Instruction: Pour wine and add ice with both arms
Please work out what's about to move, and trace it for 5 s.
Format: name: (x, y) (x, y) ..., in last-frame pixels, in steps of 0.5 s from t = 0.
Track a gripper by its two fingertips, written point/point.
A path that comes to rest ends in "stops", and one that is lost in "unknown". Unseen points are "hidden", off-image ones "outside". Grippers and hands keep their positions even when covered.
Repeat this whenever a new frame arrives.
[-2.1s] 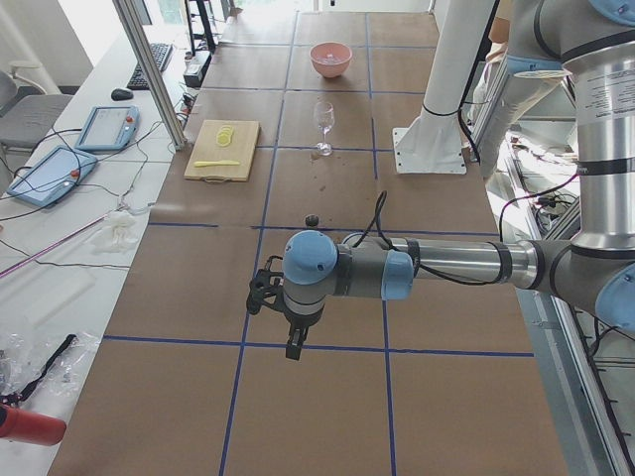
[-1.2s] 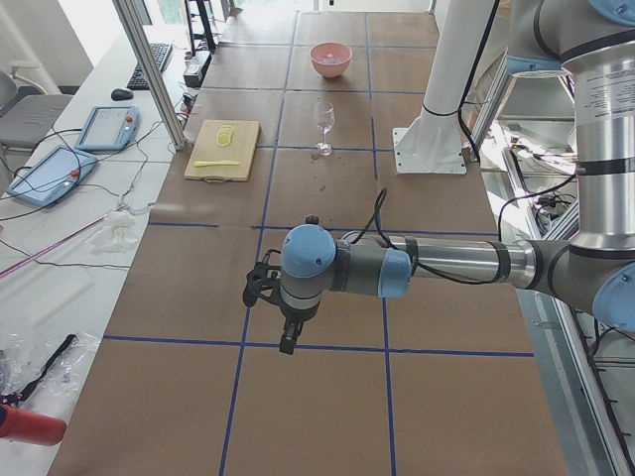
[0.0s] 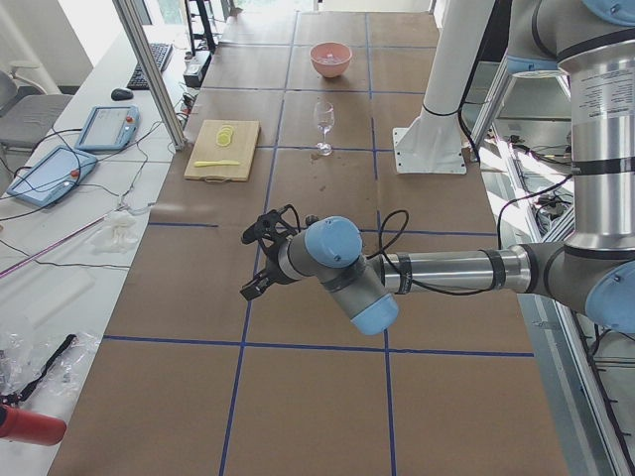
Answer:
steel jigger: (313, 232) (313, 232) (313, 232) (313, 232) (313, 232) (313, 232) (313, 232) (313, 232) (312, 231) (312, 224) (312, 208)
robot's left gripper: (248, 273)/(274, 249) (257, 215)/(275, 194) (281, 211)/(292, 190) (301, 221)/(308, 200) (305, 235)/(310, 214) (307, 242)/(312, 221) (307, 242)/(310, 228) (307, 239)/(310, 227) (308, 238)/(310, 227) (307, 233)/(308, 229) (307, 227)/(308, 222)

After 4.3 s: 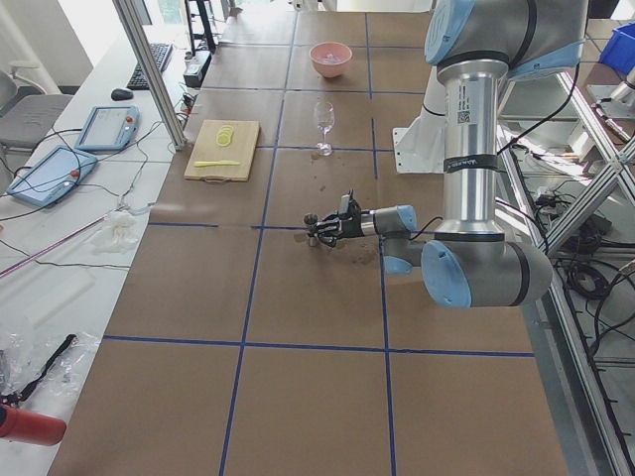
steel jigger: (312, 230) (312, 214) (312, 199) (312, 183) (311, 173) (310, 163) (310, 153) (310, 141) (310, 128) (310, 119) (310, 114)
robot's left gripper: (308, 234)/(309, 230) (307, 230)/(308, 225) (307, 214)/(309, 210) (307, 188)/(309, 184) (305, 169)/(308, 166) (305, 160)/(307, 157) (305, 158)/(307, 155) (305, 146)/(308, 144) (305, 132)/(308, 131) (304, 120)/(307, 121) (305, 114)/(307, 116)

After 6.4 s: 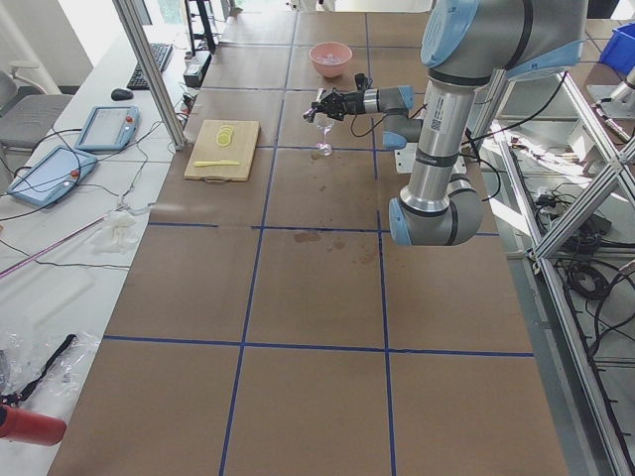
steel jigger: (316, 106) (317, 104) (318, 102) (317, 99) (314, 95) (313, 101) (315, 130) (316, 158) (317, 182) (316, 195) (315, 212)
robot's left gripper: (311, 106)/(313, 110) (311, 103)/(312, 108) (311, 101)/(312, 106) (311, 100)/(312, 105) (310, 93)/(311, 98) (304, 101)/(306, 105) (302, 125)/(304, 129) (309, 153)/(312, 155) (311, 187)/(315, 186) (311, 195)/(314, 193) (311, 216)/(313, 212)

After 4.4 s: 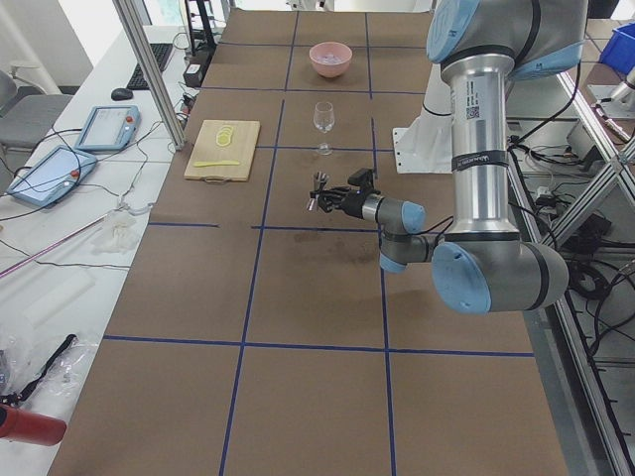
steel jigger: (316, 192) (315, 210) (312, 222) (313, 225) (318, 224) (321, 224) stops
robot's left gripper: (311, 194)/(314, 192) (311, 214)/(314, 210) (306, 229)/(309, 225) (308, 230)/(310, 226) (316, 227)/(318, 223) (319, 227)/(321, 223) (319, 227)/(321, 222) (319, 226)/(321, 222) (319, 227)/(321, 223) (319, 228)/(321, 223) (317, 230)/(325, 217)

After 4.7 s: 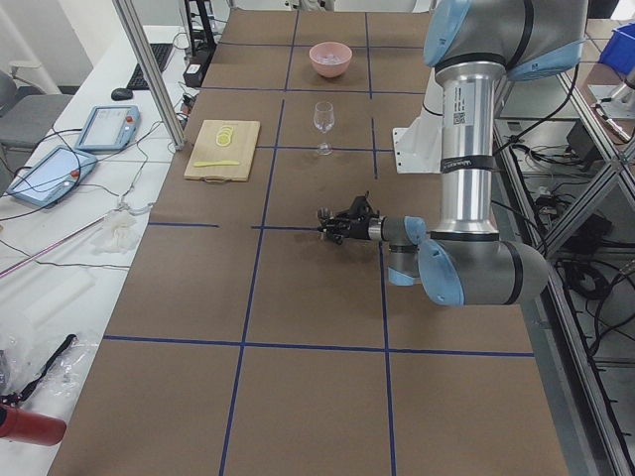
robot's left gripper: (318, 229)/(322, 222) (316, 229)/(327, 211) (312, 218)/(321, 198) (291, 211)/(303, 193) (248, 230)/(265, 214) (208, 261)/(231, 245) (231, 321)/(247, 291) (274, 331)/(282, 298) (280, 323)/(287, 290) stops
robot's right gripper: (323, 7)/outside (323, 7)/outside (323, 7)/outside (323, 7)/outside (323, 7)/outside (323, 7)/outside (323, 7)/outside (322, 7)/outside (321, 9)/(318, 3) (325, 34)/(322, 28) (331, 54)/(328, 47)

